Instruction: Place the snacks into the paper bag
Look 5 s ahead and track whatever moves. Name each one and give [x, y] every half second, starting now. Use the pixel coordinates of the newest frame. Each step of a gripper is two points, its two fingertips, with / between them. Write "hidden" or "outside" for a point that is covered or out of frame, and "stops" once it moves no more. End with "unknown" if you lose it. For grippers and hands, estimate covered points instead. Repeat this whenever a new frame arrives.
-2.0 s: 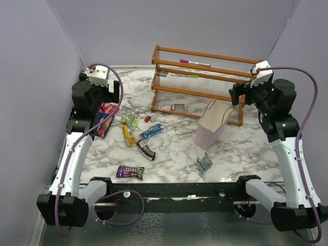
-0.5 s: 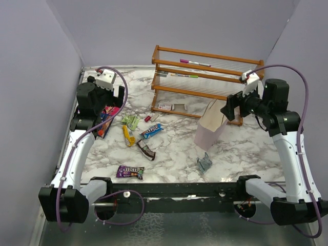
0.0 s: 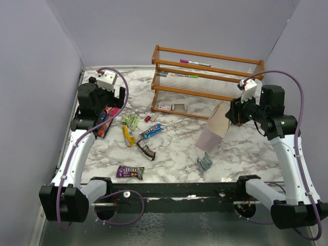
pink paper bag: [214, 127] [213, 131] [212, 127] [219, 125] [224, 127] [228, 128] stops
robot's left gripper: [105, 87]/[125, 94] [107, 88]/[126, 95] [108, 88]/[127, 95] [109, 91]/[127, 98] [109, 94]/[127, 101] [99, 105]/[117, 109] [99, 118]/[111, 124] [105, 129]/[111, 132] [111, 124]/[118, 129] [85, 111]/[94, 115] [77, 115]/[85, 118]
robot's right gripper: [226, 114]/[235, 110] [223, 112]/[223, 112] [218, 103]/[219, 102] [220, 101]/[220, 101] [226, 110]/[230, 107] [226, 111]/[240, 101] [227, 107]/[243, 96] [225, 106]/[241, 94] [223, 106]/[238, 94] stops

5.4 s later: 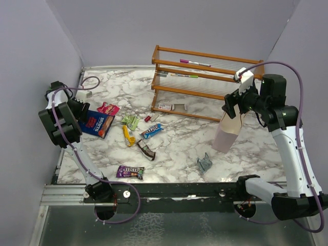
blue Burts chips bag: [97, 124] [102, 119] [117, 109] [141, 102] [187, 101] [196, 104] [209, 106] [234, 97] [248, 92] [251, 94] [244, 99]
robot's left gripper: [80, 119]/[86, 122] [85, 122]/[85, 122] [92, 112]/[93, 112] [125, 90]/[126, 90] [175, 90]/[175, 91] [189, 98]/[189, 98] [184, 85]/[186, 102] [173, 77]/[180, 97] [173, 77]/[180, 96] [172, 77]/[180, 96] [172, 81]/[180, 100]
robot's right gripper: [223, 107]/[238, 96] [223, 107]/[238, 96] [221, 104]/[235, 92] [210, 96]/[219, 81] [199, 95]/[203, 78] [195, 97]/[195, 93] [204, 94]/[204, 93] [241, 82]/[242, 81] [257, 77]/[258, 76] [259, 79]/[260, 79] [248, 86]/[249, 86]

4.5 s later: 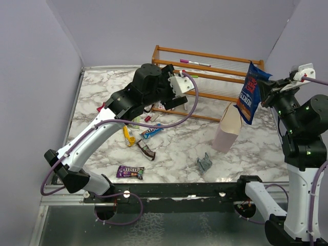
blue Burts chips bag: [251, 93] [244, 99] [240, 100] [238, 102] [236, 107] [236, 109] [235, 111] [233, 114] [228, 128] stops
robot's left gripper: [172, 77]/[180, 96] [172, 81]/[180, 100] [172, 81]/[180, 100] [172, 81]/[180, 100] [172, 83]/[180, 102] [171, 84]/[178, 102] [171, 83]/[178, 102] [170, 84]/[178, 103] [169, 86]/[176, 105] [145, 82]/[157, 97] [103, 94]/[118, 99]
robot's right gripper: [259, 79]/[260, 78] [249, 86]/[250, 85] [245, 86]/[246, 86] [241, 89]/[242, 89] [238, 95]/[239, 94] [240, 96]/[241, 96] [238, 98]/[239, 98] [238, 100]/[240, 99] [237, 104]/[243, 102] [234, 98]/[243, 91] [223, 95]/[232, 87]

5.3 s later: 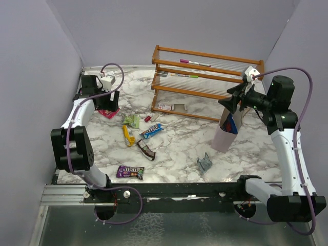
red snack packet: [108, 111] [108, 111] [109, 111] [111, 110] [116, 107] [139, 100] [175, 107] [188, 110] [194, 105] [215, 99] [238, 103]
robot's left gripper: [104, 104]/[117, 107] [89, 102]/[102, 103] [97, 106]/[105, 106] [103, 110]/[105, 110] [108, 109]/[108, 109] [129, 97]/[129, 97] [169, 107]/[169, 108] [179, 107]/[179, 107] [179, 101]/[180, 110] [168, 89]/[175, 108] [162, 84]/[172, 103]
robot's right gripper: [219, 100]/[227, 90] [218, 102]/[226, 93] [218, 104]/[225, 94] [217, 105]/[225, 95] [217, 104]/[224, 93] [214, 99]/[221, 87] [199, 107]/[202, 94] [192, 111]/[193, 106] [195, 109]/[195, 108] [219, 99]/[220, 98] [244, 109]/[245, 109]

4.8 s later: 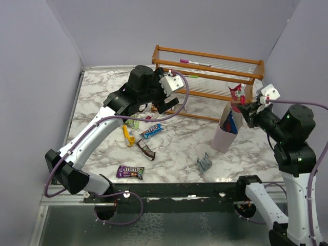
red snack packet: [237, 98] [239, 110] [237, 113] [235, 114] [229, 122] [226, 131] stops
robot's left gripper: [164, 83]/[173, 103] [162, 83]/[172, 102] [162, 84]/[172, 103] [162, 84]/[172, 103] [163, 84]/[173, 103] [162, 83]/[172, 102] [146, 81]/[159, 97] [124, 110]/[136, 121] [118, 115]/[129, 122] [123, 119]/[129, 122] [128, 120]/[129, 121]
robot's right gripper: [238, 104]/[239, 103] [241, 117]/[242, 117] [238, 118]/[239, 117] [236, 118]/[237, 118] [235, 118]/[236, 118] [233, 119]/[236, 118] [231, 111]/[237, 106] [228, 107]/[234, 100] [226, 107]/[232, 99] stops

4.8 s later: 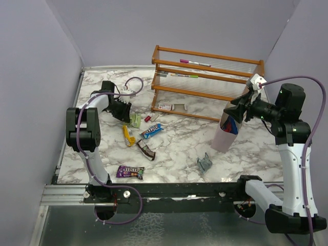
green snack packet: [134, 120] [135, 113] [160, 100] [188, 89] [198, 90] [202, 90] [211, 87] [228, 96] [241, 107] [237, 114] [235, 116]
robot's left gripper: [128, 120]/[130, 121] [129, 115]/[129, 116] [151, 96]/[151, 97] [181, 87]/[181, 88] [192, 90]/[192, 91] [192, 93]/[193, 96] [181, 95]/[187, 106] [167, 93]/[177, 108] [164, 93]/[174, 108] stops
robot's right gripper: [224, 109]/[231, 101] [223, 107]/[229, 100] [221, 96]/[226, 89] [211, 91]/[215, 85] [202, 93]/[205, 89] [205, 92]/[206, 92] [218, 88]/[218, 88] [246, 89]/[247, 89] [248, 108]/[249, 108] [241, 115]/[242, 115] [242, 116]/[243, 116]

